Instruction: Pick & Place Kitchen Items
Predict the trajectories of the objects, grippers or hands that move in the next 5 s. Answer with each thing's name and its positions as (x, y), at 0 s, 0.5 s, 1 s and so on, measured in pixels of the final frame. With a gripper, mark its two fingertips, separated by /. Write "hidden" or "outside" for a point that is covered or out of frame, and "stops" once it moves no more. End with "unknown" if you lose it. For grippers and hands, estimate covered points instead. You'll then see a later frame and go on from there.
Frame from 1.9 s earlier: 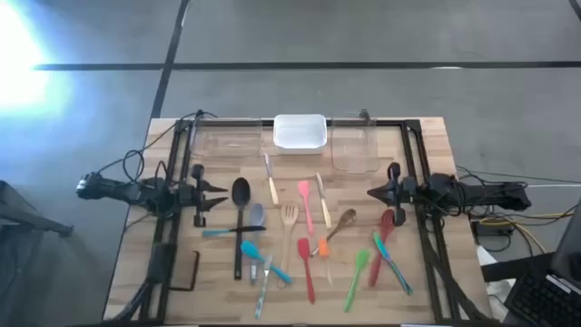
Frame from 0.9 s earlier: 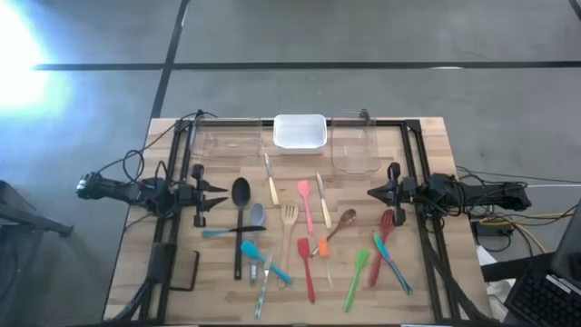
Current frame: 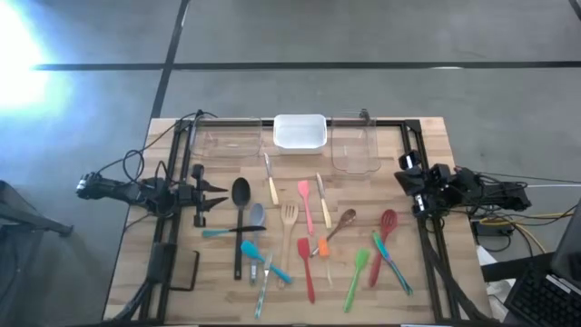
robot's right gripper: (394, 175)/(393, 175) (390, 187)/(390, 187) (341, 202)/(341, 202) (372, 226)/(372, 226) (391, 254)/(391, 254) (395, 262)/(395, 262) (396, 258)/(396, 258) (395, 261)/(400, 258) (394, 268)/(403, 261) (391, 267)/(397, 262) (393, 265)/(394, 264)

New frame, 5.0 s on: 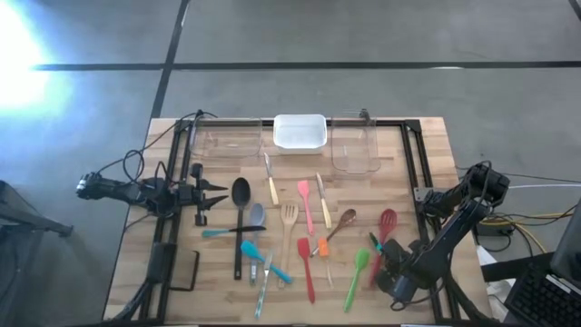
iridescent teal knife: (391, 263) (392, 260) (376, 236) (358, 210) (338, 179) (313, 139) (298, 117) (298, 121) (298, 125) stops
robot's right gripper: (393, 265)/(394, 264) (394, 265)/(395, 264) (390, 256)/(391, 255) (363, 221)/(364, 220) (334, 168)/(335, 166) (307, 128)/(308, 127) (298, 119)/(299, 118) (299, 124)/(299, 123) (299, 130)/(300, 129) stops

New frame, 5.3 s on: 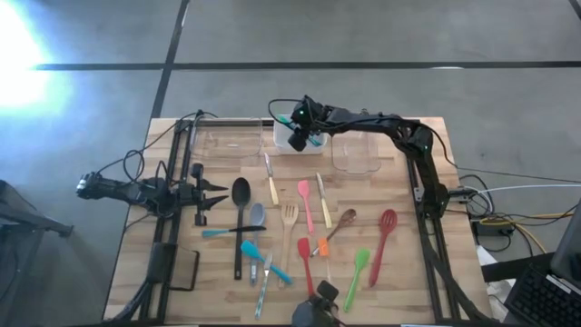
red slotted spoon: (382, 246) (382, 246) (382, 246) (382, 246) (382, 246) (382, 246) (382, 246) (382, 246) (383, 246) (387, 245) (390, 234)
robot's right gripper: (296, 132)/(300, 126) (298, 130)/(303, 123) (312, 154)/(315, 148) (339, 176)/(342, 172) (365, 207)/(367, 206) (383, 227)/(386, 226) (381, 238)/(386, 237) (380, 239)/(389, 237) (382, 237)/(388, 236) (385, 236)/(387, 236) (389, 226)/(391, 226)

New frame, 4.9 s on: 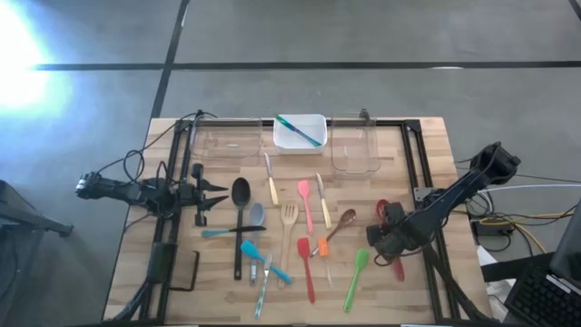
red slotted spoon: (390, 239) (389, 213) (377, 165) (360, 125) (350, 118) (348, 125) (350, 135) (351, 139) stops
robot's right gripper: (389, 230)/(390, 230) (383, 204)/(385, 204) (373, 159)/(374, 158) (356, 121)/(358, 120) (346, 115)/(348, 114) (343, 122)/(344, 122) (345, 132)/(347, 131) (350, 140)/(351, 139) (349, 141)/(351, 140) (341, 140)/(350, 136) (344, 136)/(353, 131)

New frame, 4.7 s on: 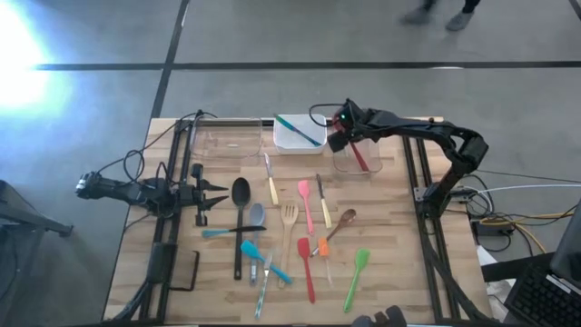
robot's right gripper: (339, 139)/(349, 134) (347, 132)/(356, 126) (343, 135)/(350, 129) (346, 154)/(351, 149) (347, 192)/(349, 188) (353, 243)/(354, 238) (365, 258)/(366, 252) (368, 263)/(368, 249) (350, 263)/(349, 247) (355, 266)/(352, 252) (362, 270)/(358, 256)

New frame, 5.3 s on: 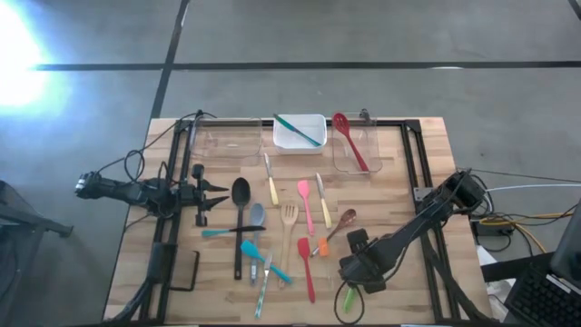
orange brush with clear handle: (326, 259) (326, 259) (325, 260) (340, 275) (340, 275) (340, 275) (340, 275) (340, 275) (329, 277) stops
bronze metal spoon: (335, 232) (335, 232) (334, 230) (335, 244) stops
robot's right gripper: (364, 271)/(359, 258) (363, 268)/(361, 256) (363, 268)/(362, 267) (371, 262)/(371, 262) (367, 270)/(366, 259) (368, 270)/(362, 252) (358, 267)/(352, 249) (358, 267)/(353, 249) (359, 262)/(357, 249) (370, 257)/(371, 241) (344, 264)/(354, 255)

